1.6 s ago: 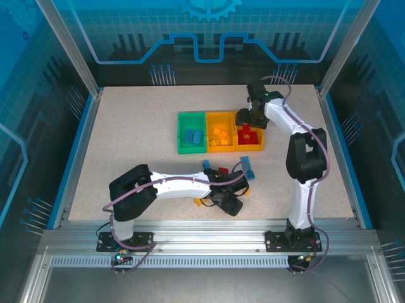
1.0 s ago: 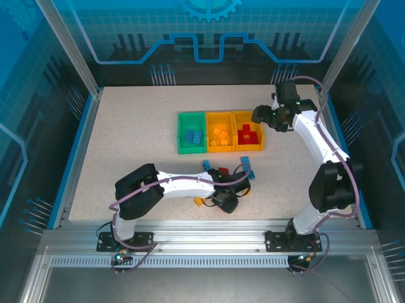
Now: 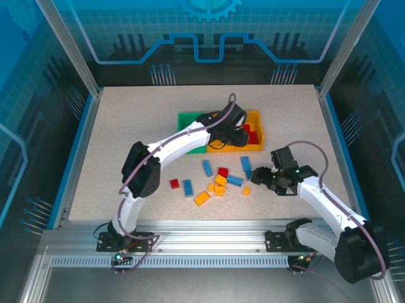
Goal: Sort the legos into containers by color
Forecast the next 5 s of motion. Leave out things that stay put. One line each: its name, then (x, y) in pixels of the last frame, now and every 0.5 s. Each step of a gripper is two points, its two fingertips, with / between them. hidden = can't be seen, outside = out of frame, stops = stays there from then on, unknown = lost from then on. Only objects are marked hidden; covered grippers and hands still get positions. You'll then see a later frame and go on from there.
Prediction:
robot's left gripper: (237, 140)/(244, 141) (240, 129)/(247, 130) (238, 130)/(254, 130) (227, 135)/(247, 136) (201, 142)/(222, 141) (184, 143)/(206, 141) (172, 148)/(193, 145) (167, 153)/(188, 150) (165, 157)/(187, 154) stops
robot's right gripper: (255, 178)/(271, 185) (248, 187)/(262, 192) (242, 190)/(256, 195) (244, 191)/(256, 193) (246, 183)/(252, 184) (244, 188)/(253, 189) (244, 191)/(249, 191) (242, 192)/(258, 193) (244, 198)/(259, 204) (244, 197)/(255, 198) (245, 196)/(250, 196)

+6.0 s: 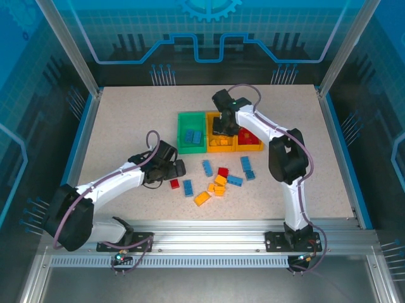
small red brick: (175, 184) (175, 184) (175, 184) hidden hidden hidden (255, 138) hidden hidden hidden hidden
long blue brick: (188, 188) (188, 188) (191, 191) (193, 192) stops
robot's left gripper: (158, 175)/(179, 170) (159, 181)/(180, 175) (161, 188)/(180, 182) (163, 188)/(173, 185) (181, 158)/(188, 156) (218, 124)/(224, 123) (243, 121)/(251, 120) (237, 126)/(253, 124) (223, 130)/(241, 128) (211, 133)/(229, 130) (172, 149)/(192, 142)
robot's right gripper: (217, 133)/(224, 134) (211, 134)/(226, 135) (224, 136)/(241, 138) (248, 140)/(266, 144) (253, 161)/(271, 164) (245, 173)/(261, 173) (247, 180)/(262, 181) (247, 179)/(261, 180) (247, 176)/(258, 176) (242, 173)/(249, 172) (206, 133)/(212, 133)

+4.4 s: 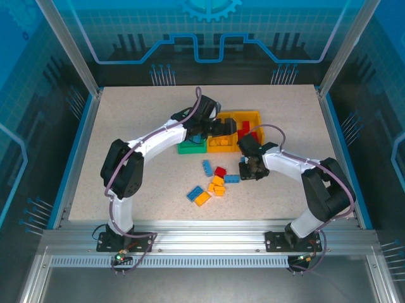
robot's left gripper: (215, 133)/(233, 129) (179, 144)/(199, 137) (161, 159)/(182, 153) (160, 167)/(181, 161) (160, 168)/(181, 162) (161, 169)/(182, 162) (161, 169)/(182, 163) (161, 170)/(181, 164) stops
robot's right gripper: (245, 176)/(252, 175) (216, 138)/(222, 138) (190, 130)/(198, 131) (194, 137)/(210, 136) (249, 175)/(266, 172) (251, 173)/(267, 171) (253, 169)/(262, 166) (254, 176)/(266, 172) (254, 176)/(264, 172) (255, 175)/(261, 173) (256, 164)/(264, 163)

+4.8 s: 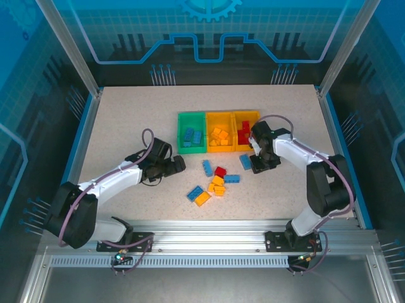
long blue brick: (195, 193) (195, 193) (195, 193) (195, 193) (195, 193) (193, 193) (190, 193) (189, 193) (189, 184) (190, 170) hidden
robot's left gripper: (161, 173)/(180, 166) (162, 173)/(182, 166) (166, 176)/(186, 171) (181, 181)/(202, 184) (186, 186)/(203, 191) (188, 190)/(201, 194) (187, 187)/(198, 191) (182, 187)/(194, 190) (185, 189)/(193, 190) (186, 140)/(193, 139) (188, 130)/(195, 130)
robot's right gripper: (257, 170)/(264, 168) (248, 140)/(255, 139) (243, 137)/(254, 136) (243, 139)/(259, 139) (238, 154)/(254, 152) (238, 154)/(255, 152) (239, 154)/(255, 152) (241, 157)/(258, 156) (243, 158)/(260, 156) (238, 171)/(255, 170) (232, 175)/(249, 175)

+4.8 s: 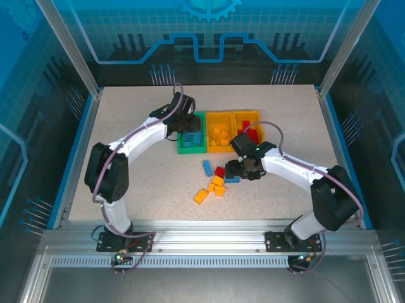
long blue brick: (207, 168) (207, 168) (207, 168) (207, 168) (207, 168) (207, 168) (207, 168) (207, 168) (205, 163) (197, 141) (189, 135)
robot's left gripper: (190, 125)/(196, 125) (186, 129)/(198, 128) (180, 131)/(200, 128) (169, 150)/(189, 146) (163, 166)/(183, 160) (173, 169)/(194, 163) (193, 168)/(212, 163) (199, 168)/(211, 165) (203, 167)/(208, 166) (191, 130)/(196, 129) (183, 133)/(191, 131)
robot's right gripper: (230, 174)/(247, 175) (237, 170)/(253, 169) (241, 167)/(249, 166) (230, 157)/(236, 155) (196, 132)/(202, 132) (186, 131)/(200, 131) (219, 136)/(235, 137) (251, 146)/(269, 151) (256, 162)/(275, 166) (235, 175)/(254, 178) (229, 178)/(247, 182)

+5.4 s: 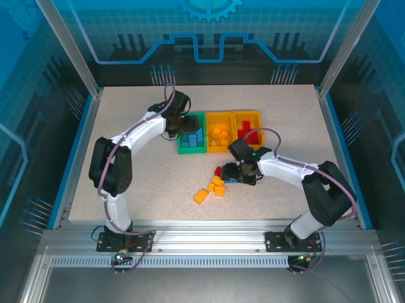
long blue brick: (232, 179) (238, 177) (239, 177) (241, 177) (242, 177) hidden (190, 129) (189, 130) stops
robot's left gripper: (179, 132)/(194, 128) (175, 136)/(191, 132) (174, 138)/(190, 133) (174, 139)/(190, 134) (174, 141)/(190, 136) (164, 152)/(184, 145) (159, 167)/(180, 161) (176, 178)/(196, 179) (193, 189)/(209, 198) (197, 193)/(204, 197) (203, 169)/(209, 172)
robot's right gripper: (226, 177)/(243, 181) (232, 175)/(247, 178) (236, 176)/(255, 179) (234, 178)/(253, 177) (237, 179)/(250, 177) (210, 145)/(222, 145) (187, 126)/(198, 127) (183, 125)/(199, 128) (209, 124)/(228, 128) (243, 130)/(262, 137) (254, 148)/(273, 156)

